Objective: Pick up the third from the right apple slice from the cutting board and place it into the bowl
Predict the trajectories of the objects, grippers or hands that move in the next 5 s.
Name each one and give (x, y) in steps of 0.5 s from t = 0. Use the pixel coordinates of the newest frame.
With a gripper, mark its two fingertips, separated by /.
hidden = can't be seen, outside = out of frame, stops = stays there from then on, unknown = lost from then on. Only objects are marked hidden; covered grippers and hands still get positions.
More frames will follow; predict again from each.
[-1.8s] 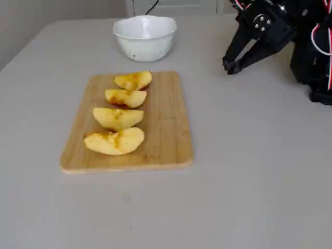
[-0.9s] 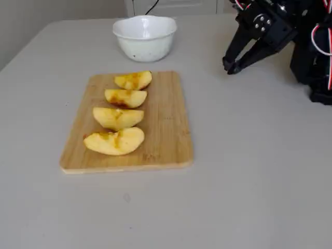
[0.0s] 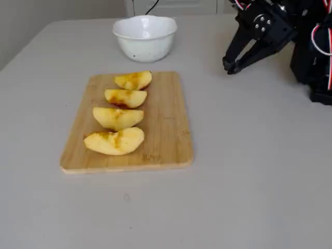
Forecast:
yellow apple slice: (118, 118) (118, 118) (118, 118) (118, 118) (119, 118) (120, 116) (121, 114) (110, 87) hidden hidden (134, 1)
black robot gripper: (226, 68)/(230, 73) (227, 72)/(230, 75) (223, 53)/(228, 54) (158, 81)/(176, 73) (107, 105)/(135, 89) (111, 112)/(133, 97) (115, 118)/(132, 105) (102, 94)/(122, 84) outside outside outside

